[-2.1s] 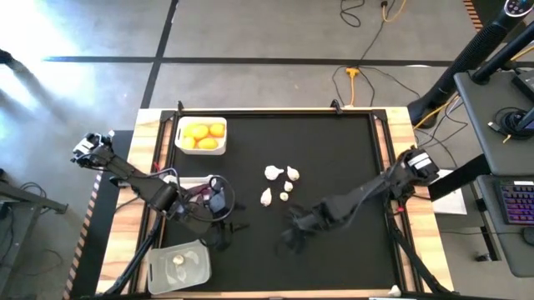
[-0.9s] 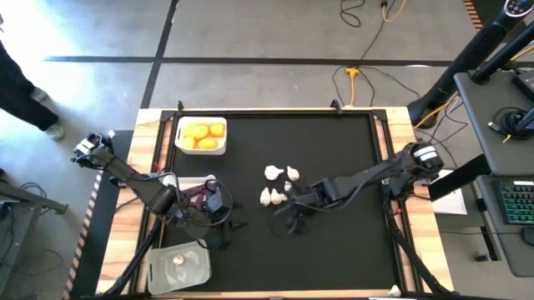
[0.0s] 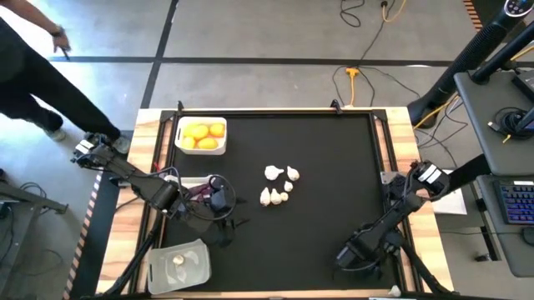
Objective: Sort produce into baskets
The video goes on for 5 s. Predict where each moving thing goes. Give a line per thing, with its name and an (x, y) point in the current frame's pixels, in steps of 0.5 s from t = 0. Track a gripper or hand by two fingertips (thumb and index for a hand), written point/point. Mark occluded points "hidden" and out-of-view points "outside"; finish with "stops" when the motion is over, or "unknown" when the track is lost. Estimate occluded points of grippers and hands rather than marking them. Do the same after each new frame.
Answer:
small garlic bulb: (395, 292) (395, 292) (395, 292) (395, 291) (395, 290) (390, 286) hidden hidden hidden hidden (262, 222)
left gripper: (246, 201)/(249, 220) (247, 200)/(250, 219) (246, 200)/(250, 219) (245, 199)/(249, 218) (245, 198)/(249, 217) (244, 199)/(249, 218) (238, 204)/(239, 224) (231, 210)/(229, 229) (238, 211)/(235, 230) (254, 210)/(251, 229) (267, 210)/(264, 228)
right gripper: (353, 264)/(370, 274) (375, 285)/(394, 291) (381, 286)/(398, 292) (386, 287)/(401, 292) (390, 287)/(399, 292) (384, 283)/(393, 288) (332, 255)/(338, 261) (280, 226)/(283, 233) (269, 212)/(270, 223) (286, 209)/(285, 224) (301, 207)/(296, 226)

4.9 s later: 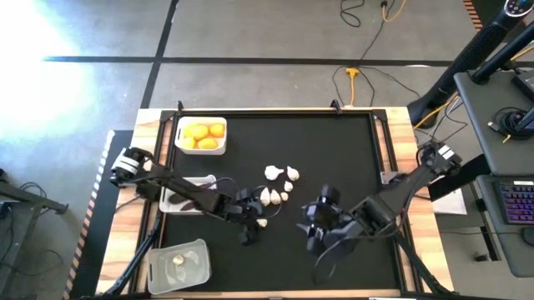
small garlic bulb: (262, 222) hidden hidden hidden hidden hidden (174, 260) stops
left gripper: (267, 209)/(264, 228) (265, 213)/(263, 229) (262, 214)/(260, 223) (217, 238)/(212, 245) (181, 257)/(173, 263) (187, 255)/(175, 264) (219, 231)/(207, 247) (269, 187)/(264, 204) (271, 189)/(266, 205) (271, 194)/(266, 205) (258, 210)/(253, 220)
right gripper: (300, 206)/(296, 225) (303, 212)/(296, 231) (305, 211)/(299, 229) (301, 207)/(297, 225) (301, 204)/(299, 223) (317, 205)/(316, 224) (334, 212)/(334, 231) (345, 226)/(345, 244) stops
hand on the right: outside outside outside outside (23, 251)/(38, 246) (34, 190)/(46, 186) (46, 142)/(56, 139) (67, 99)/(77, 96) (101, 87)/(111, 87) (139, 79)/(147, 81) (116, 94)/(121, 97)
hand on the left: outside outside outside outside (45, 258)/(56, 268) (59, 261)/(64, 272) (80, 234)/(83, 246) (105, 188)/(108, 200) (84, 167)/(90, 180) (50, 144)/(55, 159) (34, 139)/(41, 154)

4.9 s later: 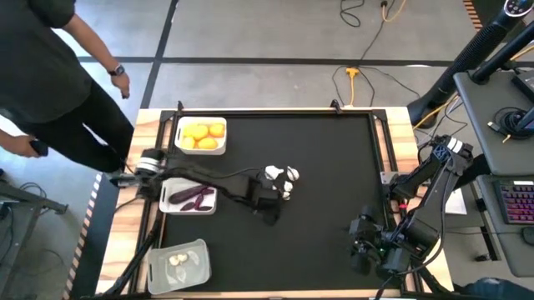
left gripper: (270, 198)/(266, 208) (210, 258)/(203, 267) (201, 260)/(193, 268) (203, 253)/(194, 262) (220, 233)/(210, 247) (248, 211)/(239, 226) (269, 194)/(263, 211) (279, 185)/(275, 204) (279, 185)/(276, 203) (280, 188)/(277, 201) (280, 192)/(278, 202)
right gripper: (347, 229)/(348, 247) (336, 215)/(338, 234) (333, 212)/(335, 231) (330, 206)/(333, 225) (328, 195)/(332, 215) (328, 190)/(331, 209) (329, 194)/(330, 212) (329, 197)/(326, 213) (329, 198)/(322, 211) (328, 197)/(320, 209) (328, 196)/(319, 208)
hand on the right: (122, 93)/(127, 97) (93, 95)/(100, 97) outside outside outside (118, 48)/(128, 45) (119, 67)/(128, 67) (123, 80)/(130, 83) (128, 80)/(134, 81) (121, 85)/(129, 86) (111, 90)/(119, 92)
hand on the left: (35, 139)/(41, 154) (30, 136)/(41, 151) outside outside outside (29, 133)/(38, 151) (29, 125)/(37, 140) (28, 126)/(31, 142) (28, 127)/(33, 145) (13, 126)/(19, 143) (10, 124)/(14, 140)

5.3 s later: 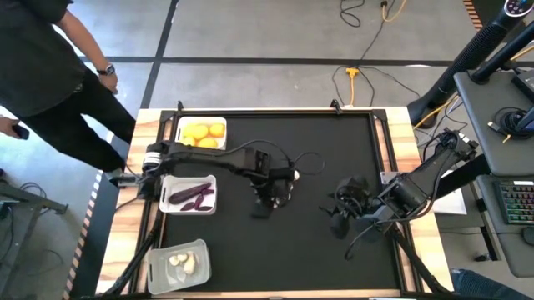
cream garlic bulb: (277, 200) hidden hidden hidden (174, 280) stops
large white garlic bulb: hidden (273, 172) (273, 172) (273, 172) (273, 172) (273, 172) (274, 172) (273, 173) (238, 214) hidden hidden
left gripper: (280, 194)/(278, 205) (244, 226)/(239, 236) (247, 211)/(242, 225) (250, 197)/(245, 214) (255, 182)/(251, 202) (268, 167)/(266, 186) (275, 165)/(273, 180) (274, 167)/(272, 179) (241, 209)/(236, 220) (203, 244)/(195, 252) (176, 264)/(164, 269)
right gripper: (328, 196)/(319, 208) (325, 190)/(321, 208) (327, 189)/(325, 207) (330, 187)/(330, 207) (332, 186)/(331, 205) (329, 186)/(323, 201) (326, 186)/(320, 198) (326, 185)/(319, 199) (328, 163)/(322, 181) (328, 150)/(320, 167) (327, 149)/(317, 164)
hand on the right: (107, 92)/(114, 94) (111, 86)/(120, 90) (119, 79)/(130, 82) (127, 72)/(140, 75) (135, 62)/(149, 63) (141, 41)/(154, 38) (134, 46)/(144, 46) (65, 62)/(82, 71) (17, 60)/(24, 74) (3, 59)/(3, 75) (4, 62)/(3, 79)
hand on the left: (18, 122)/(20, 137) (23, 125)/(32, 142) (22, 126)/(29, 143) (21, 126)/(26, 144) (21, 127)/(24, 145) (23, 128)/(26, 146) (33, 116)/(37, 133) (35, 95)/(29, 114) outside outside (9, 60)/(15, 69)

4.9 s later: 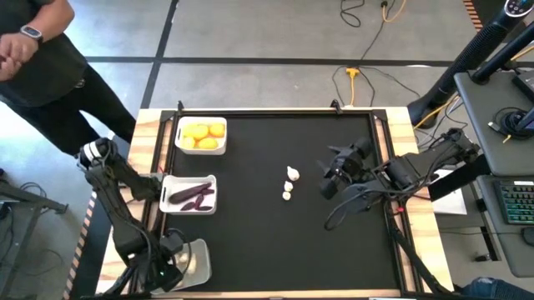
pinkish garlic bulb: (293, 173) (293, 173) (293, 173) hidden hidden hidden hidden hidden hidden hidden (193, 246)
left gripper: (175, 264)/(164, 269) (179, 262)/(164, 270) (187, 257)/(170, 268) (227, 224)/(215, 237) (267, 191)/(260, 207) (298, 167)/(296, 183) (296, 174)/(294, 185) (279, 196)/(274, 207) (208, 257)/(199, 266) (204, 252)/(193, 262) (200, 246)/(186, 259)
right gripper: (327, 147)/(317, 162) (325, 156)/(315, 170) (325, 161)/(315, 174) (325, 171)/(316, 184) (325, 180)/(317, 193) (325, 188)/(318, 201) (326, 190)/(320, 203) (327, 195)/(325, 213) (325, 197)/(328, 216) (312, 201)/(311, 218) (299, 205)/(295, 220)
hand on the right: (4, 62)/(3, 78) (2, 63)/(1, 79) (1, 64)/(1, 78) (1, 72)/(4, 85) (2, 79)/(6, 93) (3, 85)/(9, 98) (5, 84)/(14, 96) (18, 76)/(27, 95) (50, 59)/(62, 77) (99, 44)/(111, 56) (149, 28)/(160, 36)
hand on the left: (10, 60)/(17, 69) (4, 61)/(9, 69) outside outside outside (8, 91)/(18, 99) (10, 94)/(28, 103) (24, 93)/(42, 103) (57, 72)/(72, 83) (109, 53)/(121, 64) (160, 34)/(170, 45)

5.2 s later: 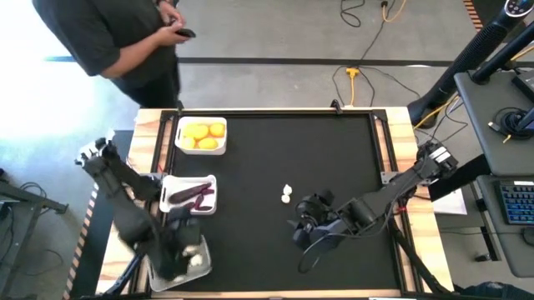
small pointed garlic bulb: (287, 189) (287, 189) (287, 189) hidden hidden (275, 205) hidden hidden (186, 266) stops
left gripper: (199, 244)/(184, 257) (270, 187)/(270, 206) (292, 181)/(290, 198) (292, 183)/(290, 198) (291, 187)/(290, 196) (278, 201)/(275, 210) (195, 262)/(188, 268) (191, 262)/(182, 268) (223, 242)/(210, 257) (257, 213)/(251, 230) (285, 190)/(283, 208)
right gripper: (294, 207)/(288, 221) (305, 221)/(298, 237) (308, 230)/(303, 245) (308, 230)/(302, 244) (311, 228)/(304, 243) (318, 222)/(315, 239) (311, 189)/(302, 206) (303, 187)/(295, 203) (305, 201)/(297, 217) (313, 222)/(307, 237) (320, 238)/(315, 253)
hand on the right: (169, 22)/(179, 28) (207, 32)/(218, 37) (249, 4)/(259, 7) (285, 10)/(294, 14) (308, 16)/(319, 19) (313, 7)/(326, 8) (315, 19)/(329, 26) (308, 22)/(319, 25) (305, 24)/(309, 28) outside outside
hand on the left: (181, 27)/(189, 37) (215, 35)/(220, 48) (258, 6)/(262, 18) (288, 14)/(296, 24) (310, 18)/(318, 25) (315, 10)/(325, 22) (323, 24)/(333, 35) (318, 24)/(329, 40) (278, 93)/(286, 97) (307, 79)/(316, 82) (330, 67)/(340, 70)

